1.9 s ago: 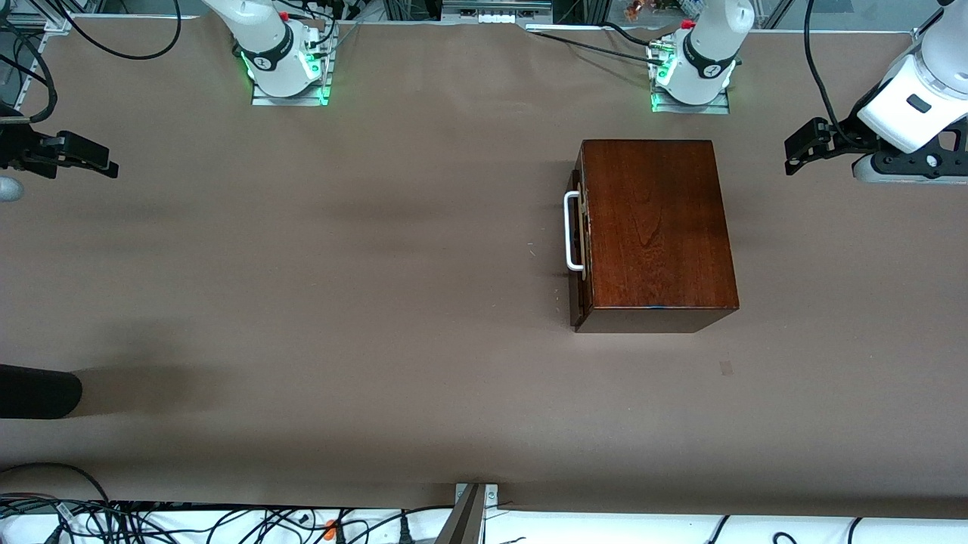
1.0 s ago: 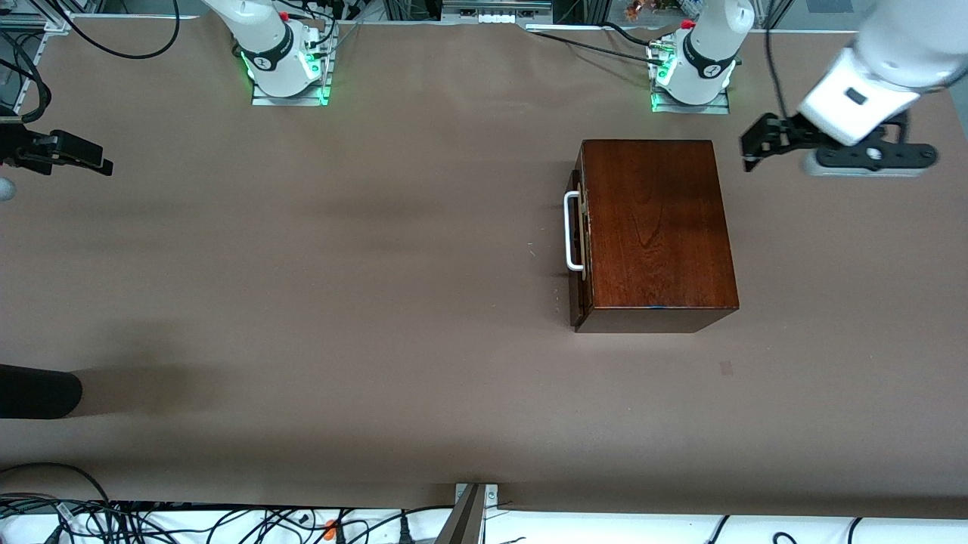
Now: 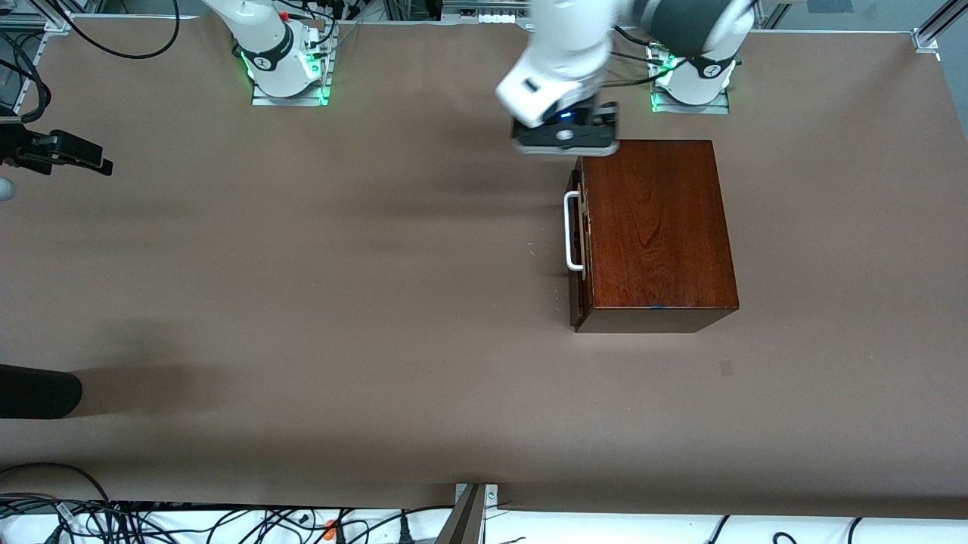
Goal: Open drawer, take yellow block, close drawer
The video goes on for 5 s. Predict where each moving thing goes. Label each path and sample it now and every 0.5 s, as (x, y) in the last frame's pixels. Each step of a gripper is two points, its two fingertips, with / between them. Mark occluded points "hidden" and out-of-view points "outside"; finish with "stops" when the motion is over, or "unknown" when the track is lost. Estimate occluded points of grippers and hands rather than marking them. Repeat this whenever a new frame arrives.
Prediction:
wooden drawer with white handle: (643, 236) (643, 236) (643, 236) (643, 236) (643, 236) (643, 236) (635, 236) (625, 236) (610, 236) (594, 236) (580, 236)
robot's left gripper: (536, 148)/(591, 149) (515, 183)/(564, 183) (525, 205)/(571, 205) (531, 217)/(573, 218) (533, 228)/(575, 229) (531, 233)/(572, 232) (520, 231)/(562, 229) (509, 231)/(550, 229) (494, 231)/(535, 229) (477, 231)/(518, 229) (463, 230)/(504, 228)

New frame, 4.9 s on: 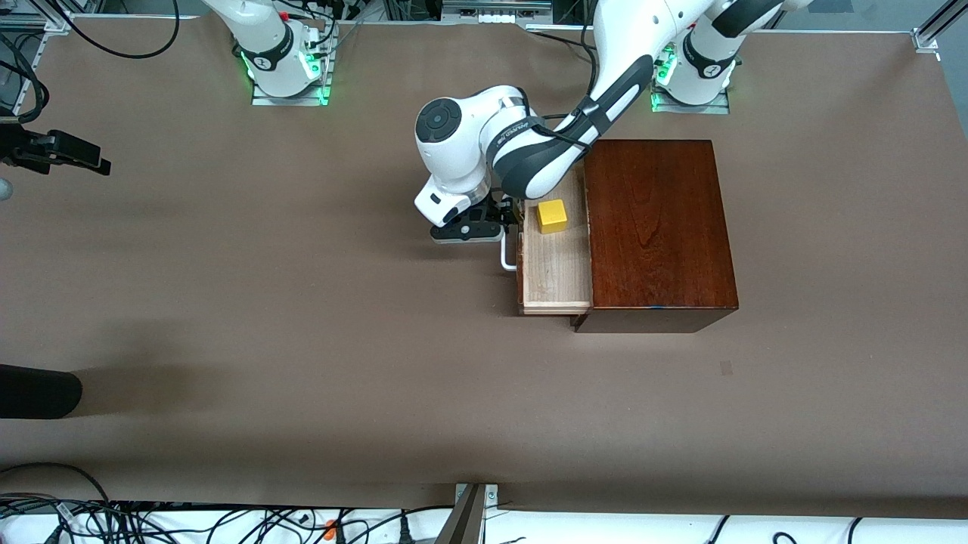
wooden drawer with white handle: (581, 236) (572, 236) (564, 236) stops
yellow block: (552, 216) (542, 217) (531, 217) stops
robot's left gripper: (463, 230)/(504, 228) (458, 230)/(499, 228) (438, 229)/(480, 229) (434, 218)/(479, 217) (510, 216)/(562, 211) (625, 235)/(681, 231) (727, 207)/(787, 211) (787, 186)/(849, 192) (795, 188)/(857, 197) stops
robot's right gripper: (50, 168)/(106, 169) (50, 168)/(106, 169) (50, 168)/(106, 169) (50, 168)/(106, 169) (50, 168)/(106, 169) (50, 168)/(106, 169) (50, 168)/(106, 169) (80, 175)/(137, 171) (262, 195)/(311, 207) (425, 199)/(455, 233) (518, 197)/(533, 238)

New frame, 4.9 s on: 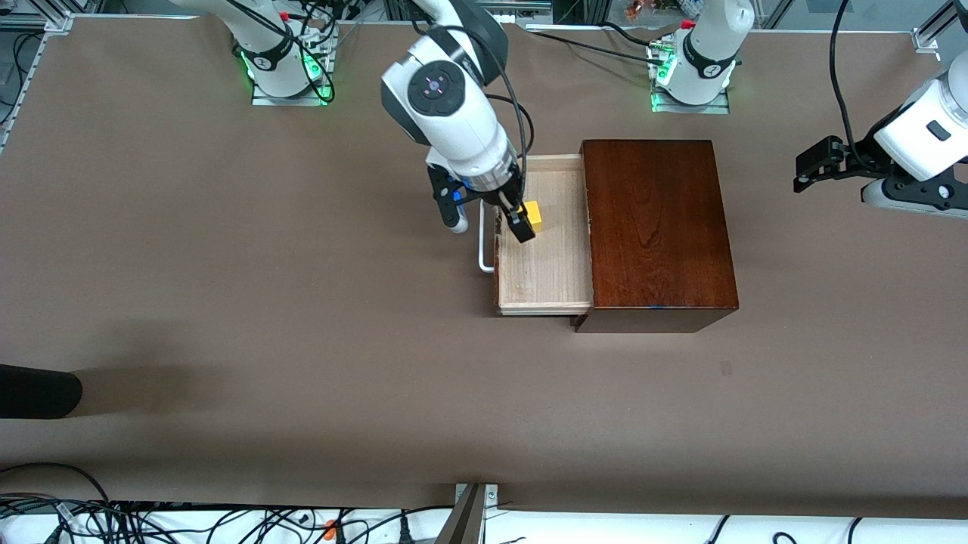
yellow block: (526, 218) (526, 218) (526, 218) (526, 220) (522, 212) (475, 203) (397, 221) (313, 246) (230, 271) (239, 275) (242, 274)
robot's left gripper: (797, 186)/(860, 195) (803, 187)/(868, 195) (803, 187)/(867, 195) (803, 187)/(867, 195) (803, 187)/(867, 194) (804, 186)/(868, 194) (780, 183)/(844, 194) (695, 170)/(754, 191) (583, 158)/(627, 196) (515, 160)/(521, 207) (481, 169)/(476, 211)
robot's right gripper: (515, 195)/(531, 235) (524, 203)/(536, 243) (527, 197)/(539, 235) (521, 202)/(533, 237) (521, 201)/(529, 223) (477, 183)/(493, 206) (362, 229)/(386, 246) (250, 259)/(278, 265) (218, 274)/(243, 273) (226, 279)/(249, 276) (222, 278)/(257, 276)

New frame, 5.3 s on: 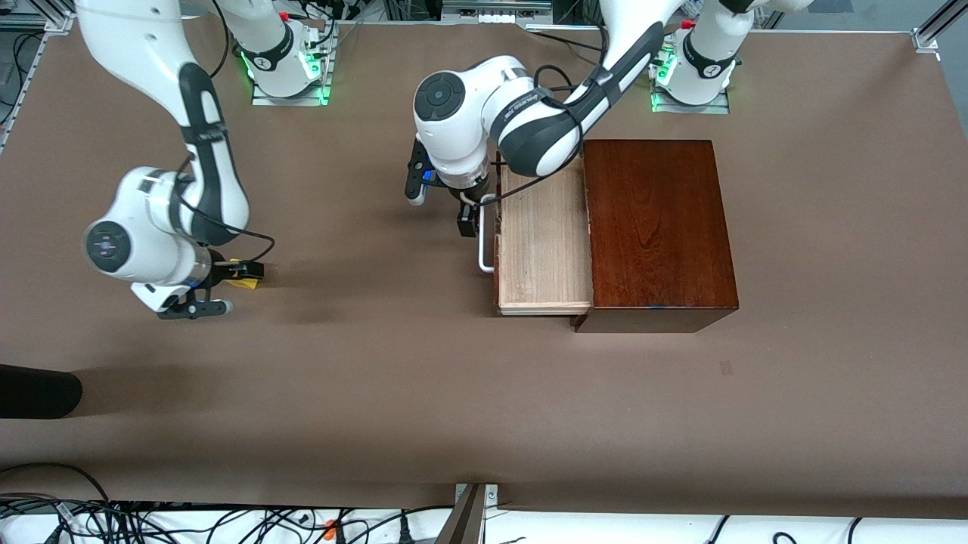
wooden drawer with white handle: (560, 236) (560, 236) (560, 236) (569, 236) (588, 236) (616, 236) (638, 236) stops
robot's left gripper: (481, 190)/(475, 230) (482, 197)/(477, 236) (490, 200)/(486, 240) (498, 197)/(494, 237) (516, 197)/(514, 237) (550, 201)/(552, 242) (573, 203)/(578, 245) (571, 206)/(581, 246) (511, 181)/(540, 211) (541, 164)/(597, 180) (673, 180)/(738, 177)
robot's right gripper: (217, 278)/(257, 275) (153, 263)/(199, 259) (101, 235)/(155, 229) (72, 210)/(132, 202) (75, 208)/(134, 200) (57, 181)/(118, 173) (59, 163)/(118, 159) stops

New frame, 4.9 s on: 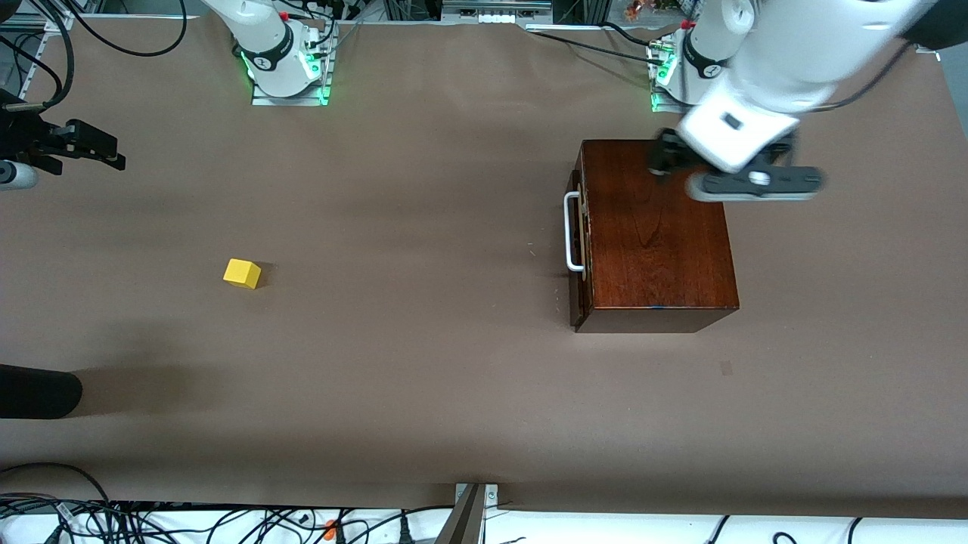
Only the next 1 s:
robot's left gripper: (658, 177)/(722, 176) (769, 204)/(831, 192) (787, 184)/(850, 181)

